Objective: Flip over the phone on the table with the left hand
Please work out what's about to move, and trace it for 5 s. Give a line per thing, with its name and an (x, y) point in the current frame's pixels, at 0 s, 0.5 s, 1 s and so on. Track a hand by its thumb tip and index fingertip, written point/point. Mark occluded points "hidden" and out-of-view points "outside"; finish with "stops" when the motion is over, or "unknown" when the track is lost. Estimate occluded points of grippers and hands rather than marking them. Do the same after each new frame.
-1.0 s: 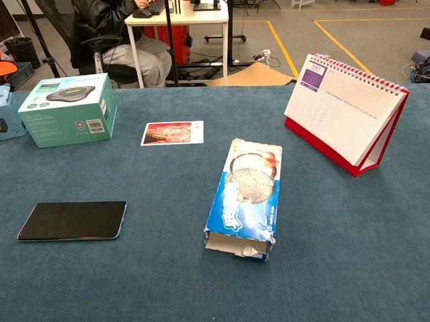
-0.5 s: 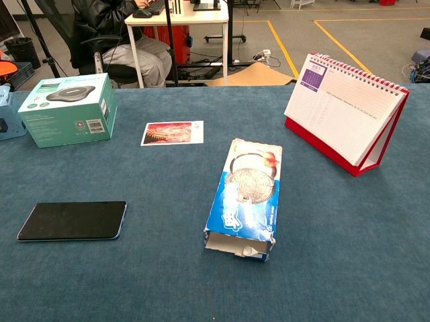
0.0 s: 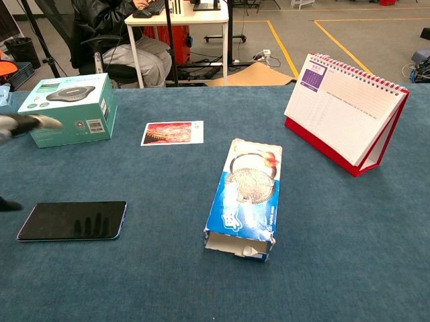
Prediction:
light blue smartphone: (74, 221) (74, 221) (74, 221) (74, 221) (73, 223) (74, 219) (98, 186) (113, 173) (117, 173) (108, 183) (89, 197)
five-fingered robot hand: (19, 207)/(60, 125) (91, 239)/(120, 175) (96, 246)/(122, 189) (101, 248)/(124, 196) (101, 248)/(121, 203) (103, 239)/(120, 195) (119, 197)/(132, 150) (119, 166)/(131, 124) (108, 152)/(125, 117) (92, 151)/(115, 121) (77, 157)/(105, 123)

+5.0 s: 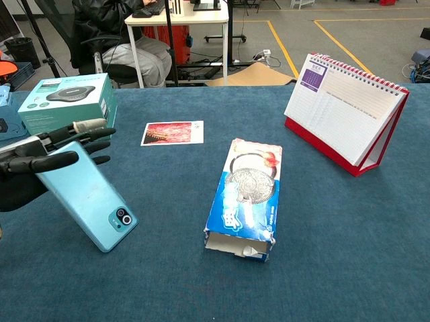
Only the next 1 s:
light blue smartphone: (89, 197) (91, 229) (91, 229)
five-fingered robot hand: (77, 157)/(105, 123) (7, 83)/(50, 73) outside

